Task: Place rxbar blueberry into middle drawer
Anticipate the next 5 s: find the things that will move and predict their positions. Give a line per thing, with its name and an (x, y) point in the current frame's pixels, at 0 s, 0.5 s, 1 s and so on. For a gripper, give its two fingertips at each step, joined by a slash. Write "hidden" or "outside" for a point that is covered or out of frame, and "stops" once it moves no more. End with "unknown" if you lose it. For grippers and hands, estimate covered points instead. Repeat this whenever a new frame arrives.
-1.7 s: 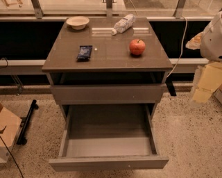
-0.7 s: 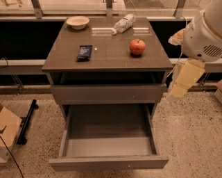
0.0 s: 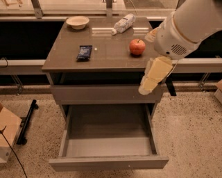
robot gripper with yellow fingers: (142, 92)/(145, 38) (133, 88)/(137, 36) (123, 82)/(131, 33) (111, 76)/(123, 30) (97, 71)/(112, 31) (91, 69)/(107, 33) (87, 67)/(103, 34) (84, 65)/(99, 34) (80, 64)/(96, 35) (77, 63)/(94, 36) (73, 63)/(91, 38)

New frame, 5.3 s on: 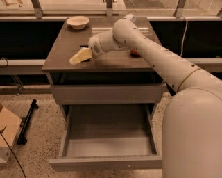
dark blue rxbar blueberry bar: (85, 52) (85, 52) (85, 52) (84, 55) stops
robot gripper with yellow fingers: (71, 63)/(89, 39) (69, 63)/(87, 41) (68, 64)/(86, 43) (70, 63)/(85, 45) (71, 61)/(80, 48) (72, 59)/(77, 51) (72, 59)/(77, 51) (72, 59)/(77, 51) (72, 59)/(77, 51) (72, 59)/(77, 51) (71, 60)/(81, 48)

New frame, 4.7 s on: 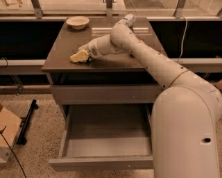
dark blue rxbar blueberry bar: (82, 57) (83, 54) (83, 53) (84, 52) (84, 52) (81, 55) (78, 55) (78, 56) (84, 62) (90, 69) (98, 80)
robot gripper with yellow fingers: (72, 59)/(77, 51) (71, 60)/(83, 47) (72, 63)/(89, 47) (73, 66)/(92, 48) (70, 66)/(89, 49) (70, 63)/(85, 48) (71, 58)/(79, 50) (74, 55)/(76, 51) (80, 59)/(82, 56) (87, 66)/(88, 64) (95, 78)/(96, 75)

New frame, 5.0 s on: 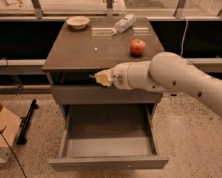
dark blue rxbar blueberry bar: (98, 80) (107, 93) (112, 103) (116, 110) (118, 115) (120, 118) (118, 122) (114, 127) (110, 131) (106, 135) (104, 138)
robot gripper with yellow fingers: (95, 78)/(96, 75) (103, 89)/(104, 87) (109, 99)/(109, 97) (112, 107)/(113, 104) (115, 112)/(115, 109) (116, 115)/(117, 113) (114, 119)/(115, 116) (110, 124)/(111, 121) (107, 128)/(107, 126) (103, 132)/(104, 130) (99, 137)/(100, 134)

